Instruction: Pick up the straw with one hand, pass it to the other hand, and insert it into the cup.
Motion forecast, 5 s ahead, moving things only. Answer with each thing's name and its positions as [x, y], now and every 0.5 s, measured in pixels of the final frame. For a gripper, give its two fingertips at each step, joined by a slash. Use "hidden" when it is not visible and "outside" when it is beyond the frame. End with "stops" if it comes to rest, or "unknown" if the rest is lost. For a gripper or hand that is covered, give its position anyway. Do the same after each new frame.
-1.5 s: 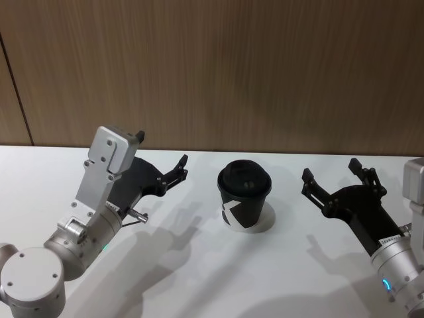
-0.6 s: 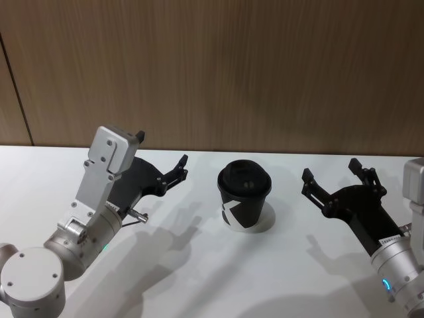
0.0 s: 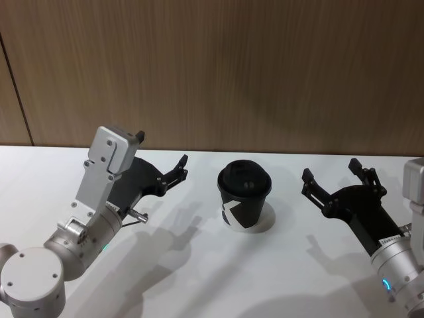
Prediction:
robot's right gripper: [306, 172]/[351, 162] [306, 172]/[351, 162] [306, 172]/[351, 162] [306, 172]/[352, 162] [318, 173]/[364, 165] [338, 194]/[385, 190] [358, 225]/[406, 221] [365, 252]/[413, 249] [364, 262]/[411, 262] [364, 263]/[411, 264] [367, 264]/[407, 266]

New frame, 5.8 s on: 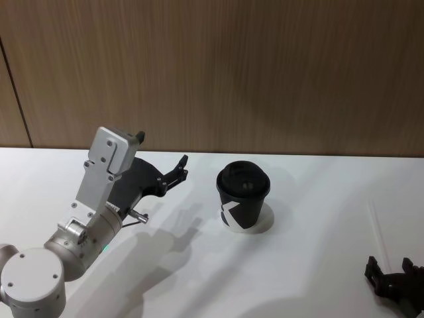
white straw: [382, 242] [382, 242] [382, 242] [382, 242] [382, 242] [382, 242] [380, 242] [380, 242] [381, 242] [390, 234] [398, 200]
robot's right gripper: [370, 265]/[402, 267] [372, 266]/[399, 267] [374, 266]/[397, 267] [377, 267]/[395, 268] [379, 267]/[393, 268] [381, 268]/[391, 268] [384, 268]/[390, 268] [386, 269]/[388, 269] [387, 269]/[389, 269] [395, 261]/[397, 261] [411, 224]/[413, 224]

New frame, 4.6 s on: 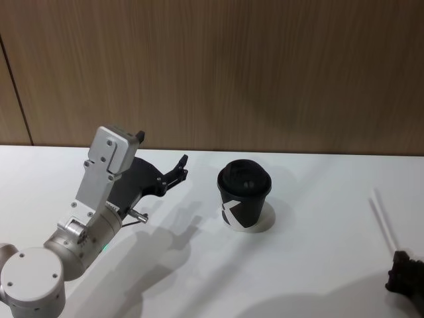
white straw: [392, 233] [399, 191] [369, 160] [333, 137] [294, 133] [270, 133] [265, 133] stops
robot's left gripper: [142, 133]/[184, 157] [142, 133]/[184, 157] [142, 133]/[184, 157] [142, 133]/[184, 157] [142, 133]/[184, 157] [142, 133]/[184, 157] [146, 133]/[187, 157] [162, 128]/[201, 152] [181, 122]/[216, 142] [196, 118]/[224, 128] [219, 118]/[238, 116]
robot's right gripper: [399, 255]/[401, 255] [410, 215]/[412, 215] [390, 179]/[392, 178] [354, 162]/[356, 161] [314, 158]/[316, 156] [298, 158]/[299, 156] [294, 158]/[295, 156] stops

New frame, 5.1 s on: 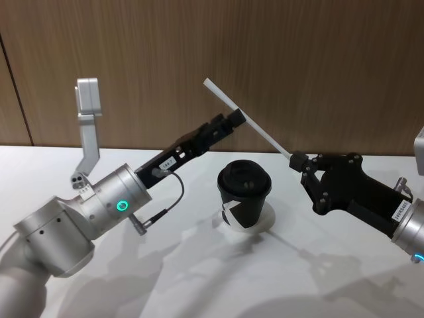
white straw: [262, 133] [262, 133] [262, 133] [262, 133] [262, 133] [262, 133] [262, 134] [261, 135] [259, 135] [255, 134] [242, 128]
robot's left gripper: [224, 117]/[242, 114] [244, 113]/[258, 107] [250, 112]/[263, 105] [247, 112]/[259, 105] [240, 113]/[252, 108] [240, 113]/[248, 110] [240, 114]/[242, 113] [239, 114]/[240, 114] [239, 114]/[239, 114] [237, 113]/[238, 113] [228, 107]/[229, 107]
robot's right gripper: [292, 158]/[293, 156] [292, 158]/[293, 156] [292, 158]/[293, 156] [292, 158]/[293, 156] [292, 158]/[293, 156] [292, 158]/[293, 156] [292, 158]/[293, 156] [292, 158]/[293, 156] [283, 163]/[296, 148] [275, 172]/[303, 140] [273, 175]/[306, 138]

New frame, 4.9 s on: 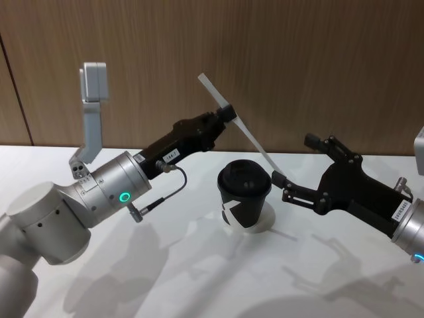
white straw: [246, 131] [227, 119] [223, 109] [230, 106] [237, 108] [242, 112] [244, 117] [244, 124] [245, 127] [247, 128] [249, 128]
robot's left gripper: [230, 109]/[231, 109] [219, 99]/[220, 99] [221, 88]/[222, 89] [229, 86]/[230, 88] [235, 87]/[236, 89] [244, 92]/[245, 94] [245, 98]/[246, 100] [245, 105]/[246, 106] [246, 110]/[247, 111] [249, 112]/[250, 113] [250, 111]/[251, 112]

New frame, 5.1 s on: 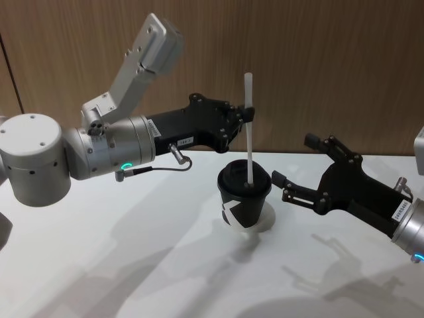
white straw: [249, 129] [248, 127] [250, 129] [249, 132] [248, 136] [252, 140] [253, 145] [251, 162] [249, 179] [249, 183] [249, 183]
robot's left gripper: [250, 110]/[251, 111] [249, 107]/[250, 109] [251, 110]/[252, 111] [251, 116]/[252, 117] [250, 119]/[250, 120] [254, 124]/[255, 125] [256, 129]/[256, 130] [253, 126]/[263, 138] [247, 120]/[270, 147] [228, 108]/[259, 138] [204, 97]/[239, 123]
robot's right gripper: [273, 175]/[306, 138] [273, 175]/[306, 138] [273, 175]/[306, 138] [273, 175]/[306, 138] [273, 175]/[306, 138] [273, 175]/[306, 138] [273, 175]/[306, 138] [273, 175]/[306, 138] [273, 173]/[306, 137] [288, 126]/[327, 97] [307, 82]/[349, 64]

